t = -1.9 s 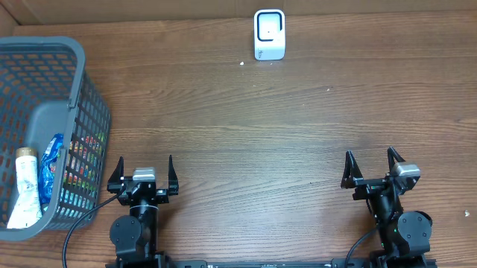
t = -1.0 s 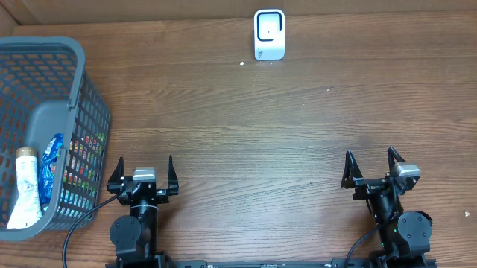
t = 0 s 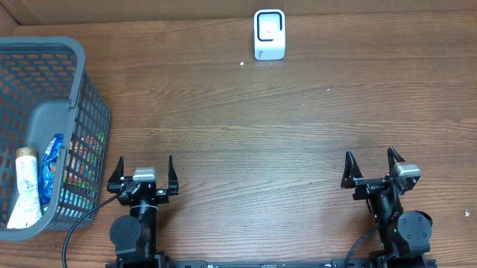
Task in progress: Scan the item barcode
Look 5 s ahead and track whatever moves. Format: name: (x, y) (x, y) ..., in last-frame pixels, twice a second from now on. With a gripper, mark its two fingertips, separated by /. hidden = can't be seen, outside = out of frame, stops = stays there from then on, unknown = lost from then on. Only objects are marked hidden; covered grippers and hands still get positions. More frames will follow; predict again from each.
robot's left gripper: (124, 159)/(166, 157) (124, 159)/(166, 157) (124, 159)/(166, 157) (124, 159)/(166, 157) (124, 159)/(166, 157) (124, 159)/(166, 157) (124, 159)/(166, 157) (124, 159)/(166, 157) (124, 158)/(166, 157) (137, 154)/(178, 158) (116, 127)/(167, 136)
robot's right gripper: (349, 152)/(387, 148) (349, 152)/(387, 148) (349, 152)/(387, 148) (349, 152)/(387, 148) (349, 152)/(387, 148) (349, 152)/(387, 148) (349, 152)/(387, 148) (349, 152)/(387, 148) (349, 152)/(387, 148) (349, 152)/(388, 149) (364, 136)/(409, 132)

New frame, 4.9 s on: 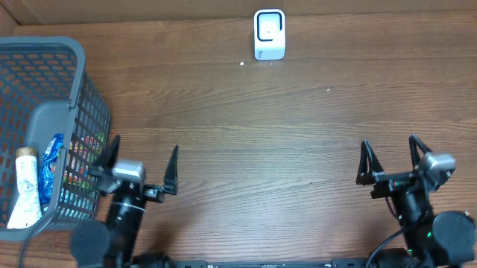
colorful Haribo candy bag: (83, 161) (83, 161) (83, 161) (83, 161) (83, 161) (83, 161) (68, 151) (41, 107) (104, 82) (203, 108) (239, 131)
robot's left gripper: (121, 135)/(170, 144) (101, 83)/(153, 88) (82, 80)/(129, 67) outside/(20, 119) (37, 177)/(52, 139) (73, 180)/(86, 153) (80, 169)/(81, 169) (21, 115)/(21, 115) (96, 82)/(96, 82) (205, 113)/(205, 113) (235, 136)/(236, 136)
robot's right gripper: (364, 140)/(409, 135) (366, 105)/(415, 103) (352, 104)/(397, 102) (349, 112)/(393, 111) (341, 114)/(383, 114) (338, 114)/(378, 115) stops

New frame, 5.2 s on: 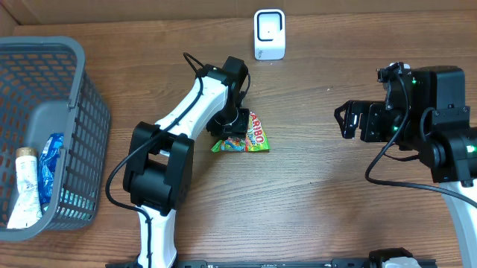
small teal packet: (75, 203) (75, 203) (75, 203) (75, 203) (75, 203) (75, 203) (76, 203) (72, 196) (36, 121) (85, 81) (205, 95)
robot's left gripper: (228, 137)/(242, 138) (214, 98)/(249, 100) (152, 58)/(195, 49) (8, 137)/(43, 98) (25, 191)/(41, 152) (64, 212)/(77, 177) (76, 216)/(84, 194) (82, 206)/(82, 205) (18, 133)/(19, 131) (136, 63)/(138, 63) (237, 96)/(238, 96)

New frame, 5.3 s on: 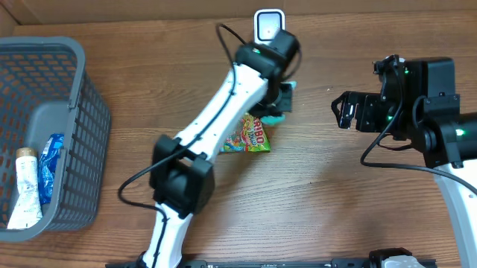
small teal packet: (277, 103) (287, 117) (292, 121) (295, 122) stops
robot's left gripper: (273, 112)/(275, 112) (287, 123)/(288, 123) (293, 127)/(294, 127) (289, 132)/(308, 130) (266, 69)/(288, 64) (152, 29)/(186, 14) outside/(31, 107) (16, 171)/(38, 138) (21, 169)/(43, 144) (45, 173)/(64, 157) (46, 177)/(62, 166)
robot's right gripper: (334, 105)/(373, 108) (388, 92)/(423, 113) (389, 92)/(424, 113) (389, 92)/(423, 113) (389, 92)/(423, 113) (388, 93)/(423, 114) stops

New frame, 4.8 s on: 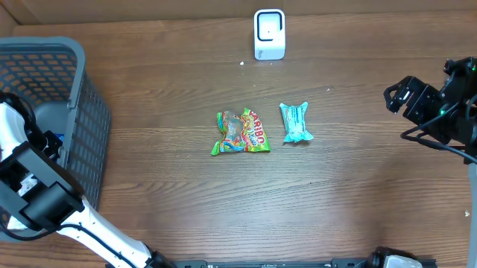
long blue cookie pack: (50, 168) (50, 168) (77, 138) (87, 133) (92, 141) (92, 143) (92, 143) (92, 143) (89, 143) (79, 143) (47, 95)
robot's left gripper: (45, 178)/(64, 164) (53, 174)/(53, 174) (77, 145)/(78, 145) (40, 70)/(40, 70) (69, 84)/(82, 75) (8, 117)/(44, 86) (33, 138)/(56, 113) (70, 148)/(91, 129) (92, 145)/(96, 142) (84, 140)/(84, 140) (33, 84)/(34, 84)

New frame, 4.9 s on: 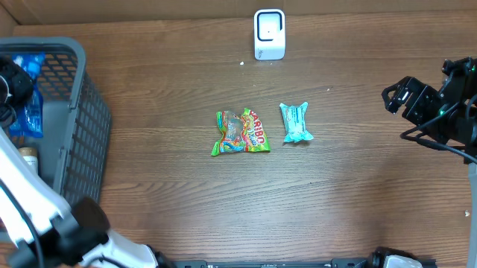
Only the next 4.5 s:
long blue cookie pack: (28, 95) (124, 92) (188, 124) (200, 141) stops
robot's left gripper: (28, 90)/(29, 90) (123, 84)/(123, 84) (196, 122)/(196, 122) (191, 143)/(204, 137) (132, 67)/(168, 52) outside/(8, 100) outside/(14, 139) (21, 180)/(45, 160) (21, 199)/(44, 183) (30, 185)/(31, 184)
robot's right gripper: (383, 93)/(417, 114) (383, 93)/(417, 114) (383, 94)/(417, 114) (383, 94)/(417, 114) (383, 94)/(417, 115) (382, 94)/(416, 114) (377, 93)/(411, 113) (377, 94)/(410, 113) stops

